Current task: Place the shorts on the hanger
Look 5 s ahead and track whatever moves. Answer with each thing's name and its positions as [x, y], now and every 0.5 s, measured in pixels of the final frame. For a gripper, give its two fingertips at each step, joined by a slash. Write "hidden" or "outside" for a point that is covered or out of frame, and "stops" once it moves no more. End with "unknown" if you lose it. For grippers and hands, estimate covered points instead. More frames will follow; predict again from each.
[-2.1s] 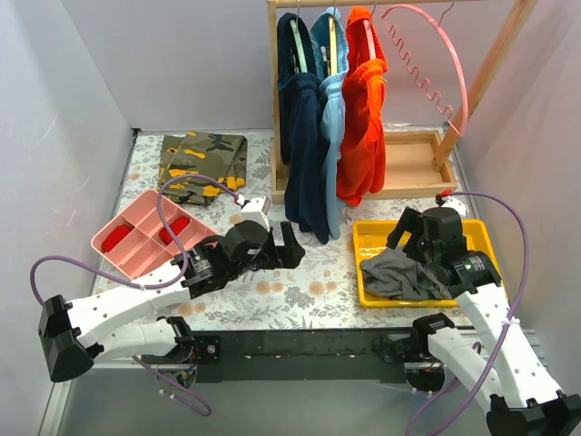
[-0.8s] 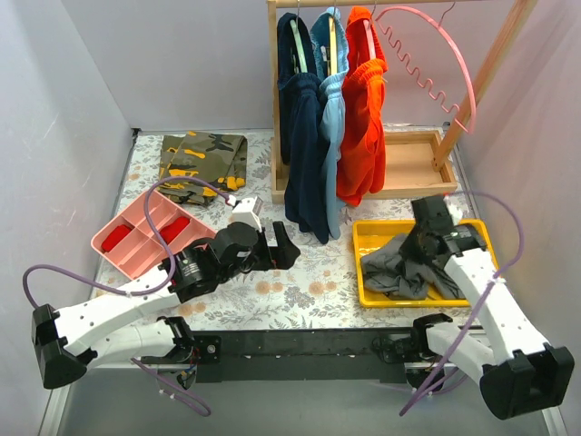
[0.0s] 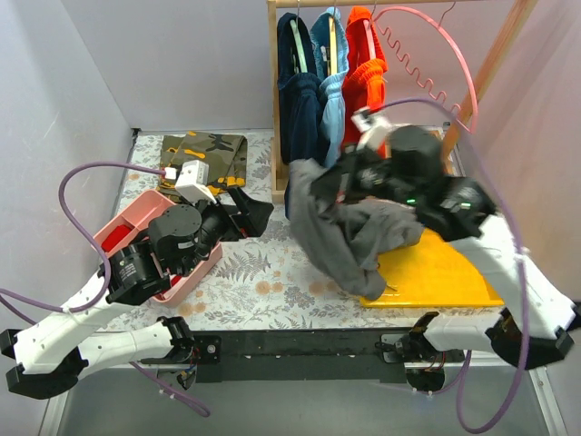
grey shorts: [350, 229] [318, 266] [318, 266] [318, 266] [317, 263] [312, 254] [296, 240] [289, 243] [289, 246] [291, 245] [295, 250]
robot's left gripper: [238, 207]/[272, 204] [261, 233]/[290, 238] [328, 289]/[351, 302] [351, 279]/[376, 293] [351, 277]/[353, 278] [316, 240]/[318, 240] [272, 199]/[275, 199] [270, 198]/[272, 198] [264, 214]/[266, 214] [266, 238]/[269, 238] [263, 275]/[275, 272]
robot's right gripper: [308, 185]/[308, 185] [306, 203]/[331, 202] [380, 230]/[407, 238] [388, 236]/[413, 247] [383, 239]/[410, 248] [388, 229]/[392, 230] [365, 221]/[386, 218] [326, 269]/[347, 258] [349, 243]/[349, 243] [346, 189]/[346, 189] [322, 191]/[322, 191]

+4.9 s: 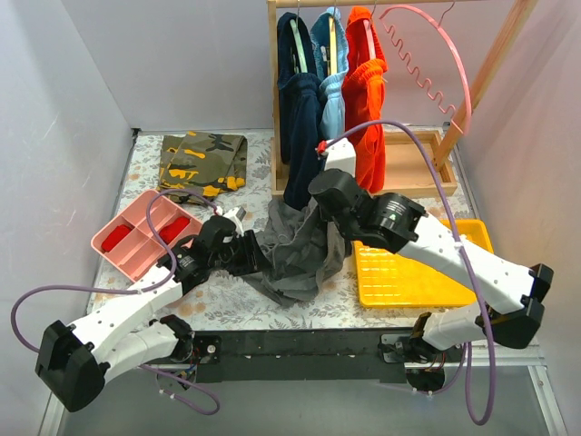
grey shorts: [295, 251] [295, 250] [295, 244] [283, 193] [310, 204] [301, 252] stops
robot's left gripper: [262, 267]/[271, 265] [263, 296]/[275, 292] [269, 284]/[271, 283] [231, 153]/[234, 152] [246, 181]/[249, 182] [257, 257]/[262, 258] [268, 245]/[275, 245] [271, 241]/[279, 241] stops
robot's right gripper: [329, 195]/[329, 195] [321, 191]/[321, 191] [331, 188]/[331, 188] [379, 150]/[379, 150] [379, 147]/[379, 147] [366, 230]/[366, 230] [354, 224]/[363, 223] [377, 158]/[400, 152] [404, 95]/[430, 93] [437, 58]/[472, 53] [439, 60]/[473, 54]

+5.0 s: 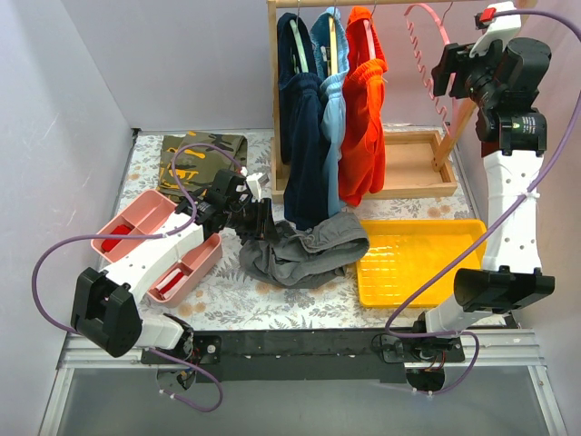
pink wavy hanger: [435, 64] [433, 64] [434, 65] [433, 66] [437, 61] [446, 74] [458, 98] [395, 123] [310, 173] [338, 203] [338, 249]
robot's left gripper: [269, 238]/[279, 239] [268, 240]/[278, 241] [269, 240]/[278, 241] [268, 241]/[278, 242] [268, 241]/[277, 241] [267, 238]/[277, 239] [264, 236]/[272, 236] [252, 242]/[264, 241] [259, 268]/[272, 267] [250, 244]/[252, 244] [253, 226]/[255, 226]
robot's right gripper: [435, 69]/[466, 63] [434, 80]/[459, 77] [434, 87]/[440, 86] [439, 83]/[442, 83] [444, 76]/[447, 76] [444, 92]/[448, 91] [458, 130]/[461, 130] [413, 160]/[416, 159] [338, 192]/[340, 190] [388, 222]/[391, 220] [365, 270]/[367, 268]

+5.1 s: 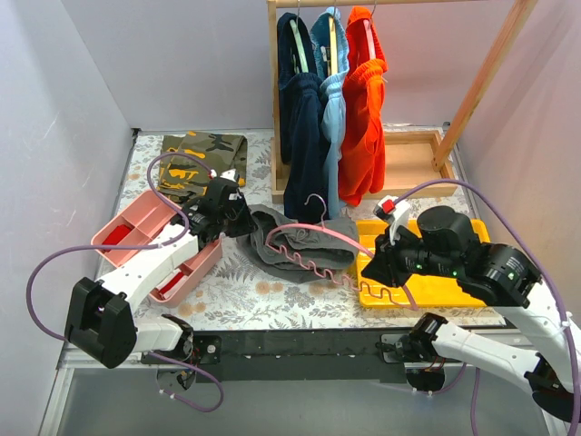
grey shorts: [296, 246] [296, 246] [295, 246] [291, 245] [290, 245] [289, 245] [288, 246] [288, 245] [283, 243] [277, 235] [272, 225]
pink wavy hanger: [338, 260] [320, 251] [300, 252] [286, 252] [284, 251] [284, 251] [283, 253] [284, 250] [283, 239] [278, 219] [271, 205]
robot's left gripper: [254, 227]/[256, 226] [249, 227]/[251, 227] [260, 234]/[263, 234] [258, 224]/[276, 231] [272, 212]/[294, 223] [286, 220]/[288, 221] [279, 216]/[281, 217] [274, 210]/[277, 212] [271, 203]/[274, 205] [257, 175]/[260, 176] [248, 167]/[251, 167]
robot's right gripper: [362, 271]/[363, 269] [342, 262]/[344, 260] [318, 269]/[319, 267] [308, 267]/[310, 265] [307, 267]/[309, 265] [307, 268]/[309, 266] [328, 250]/[345, 239] [336, 270]/[354, 263] [334, 256]/[337, 255] [343, 238]/[343, 238] [349, 233]/[349, 233]

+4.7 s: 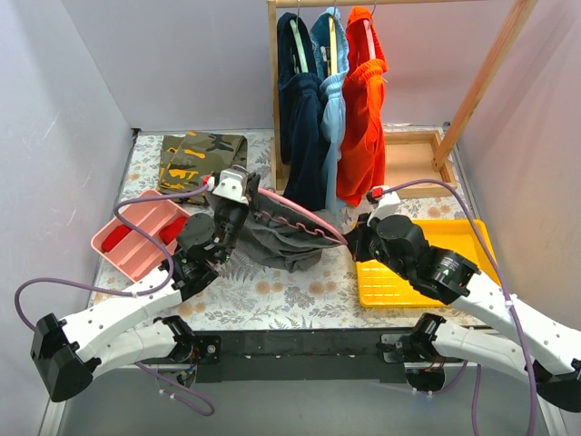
grey shorts: [275, 230] [269, 221] [265, 206] [275, 205] [279, 220] [283, 233] [285, 239] [286, 240] [289, 243] [305, 249] [349, 235]
pink wavy hanger: [275, 209] [268, 202] [261, 184] [258, 167] [266, 184] [270, 197] [272, 201] [272, 202] [276, 207] [298, 212] [368, 196]
robot's left gripper: [254, 172]/[257, 173] [244, 166]/[247, 166] [236, 151]/[239, 151] [238, 118]/[242, 119] [259, 152]/[262, 153] [263, 157]/[266, 159] [268, 161]/[271, 162] [270, 161]/[273, 163] [264, 162]/[282, 172] [227, 153]/[260, 170] [219, 159]/[250, 158]
robot's right gripper: [344, 236]/[344, 236] [347, 231]/[347, 231] [333, 193]/[333, 193] [319, 151]/[319, 151] [333, 194]/[352, 174] [343, 237]/[358, 208] [330, 242]/[341, 219] [318, 231]/[322, 223] [324, 240]/[327, 234] [350, 245]/[353, 240] [408, 239]/[412, 234]

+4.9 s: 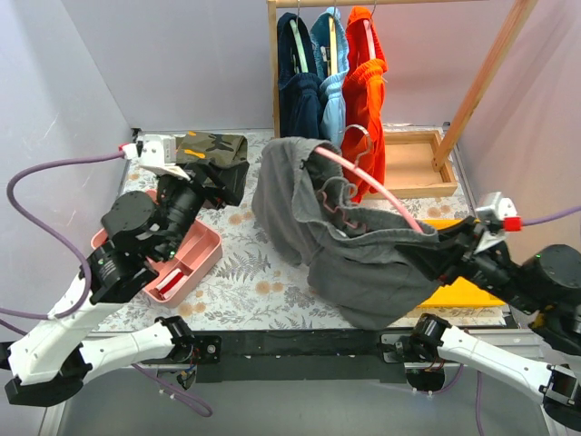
grey shorts: [345, 236] [386, 228] [407, 230] [417, 231] [430, 230] [446, 223] [437, 202] [412, 172] [414, 166] [422, 162] [415, 144]
pink wavy hanger: [361, 197] [423, 191] [453, 196] [456, 194] [461, 186] [478, 173] [468, 147] [436, 111] [450, 99] [456, 88] [440, 72]
robot's left gripper: [216, 158]/[248, 160] [237, 164]/[265, 157] [275, 160]/[301, 157] [323, 196]/[343, 201] [369, 203]/[390, 212] [400, 197]/[421, 208] [396, 199]/[420, 211] [388, 193]/[413, 206] [363, 184]/[388, 200] [323, 176]/[350, 194] [318, 180]/[347, 198]
robot's right gripper: [395, 240]/[399, 235] [455, 246]/[458, 240] [487, 261]/[489, 255] [480, 258]/[483, 252] [484, 244]/[488, 239] [505, 242]/[508, 238] [455, 192]/[461, 191] [420, 150]/[428, 150] [440, 130]/[447, 131] [440, 115]/[446, 115] [433, 101]/[439, 101]

